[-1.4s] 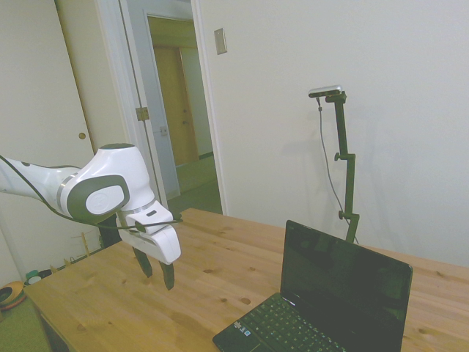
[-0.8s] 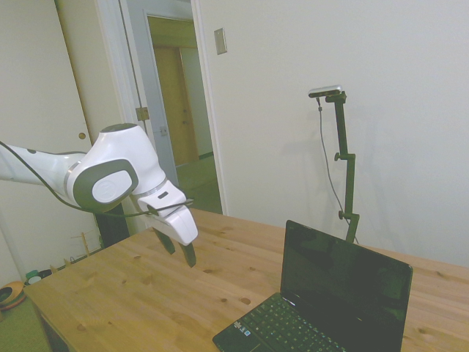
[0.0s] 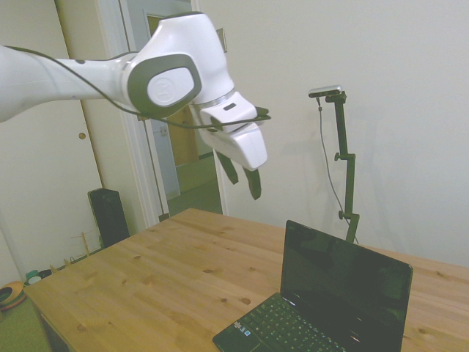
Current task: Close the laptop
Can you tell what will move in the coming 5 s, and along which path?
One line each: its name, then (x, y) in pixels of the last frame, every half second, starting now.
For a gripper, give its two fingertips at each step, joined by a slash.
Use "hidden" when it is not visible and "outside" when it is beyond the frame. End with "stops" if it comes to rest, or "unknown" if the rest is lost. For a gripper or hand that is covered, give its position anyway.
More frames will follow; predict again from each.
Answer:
gripper: (258, 194)/(239, 180) (304, 184)/(284, 171) (330, 205)/(308, 191) (334, 220)/(313, 205) (337, 223)/(322, 213) (332, 229)/(327, 226) (318, 242)/(318, 242) (306, 212)/(306, 212) (341, 207)/(341, 207) (346, 219)/(346, 219) (335, 242)/(335, 242)

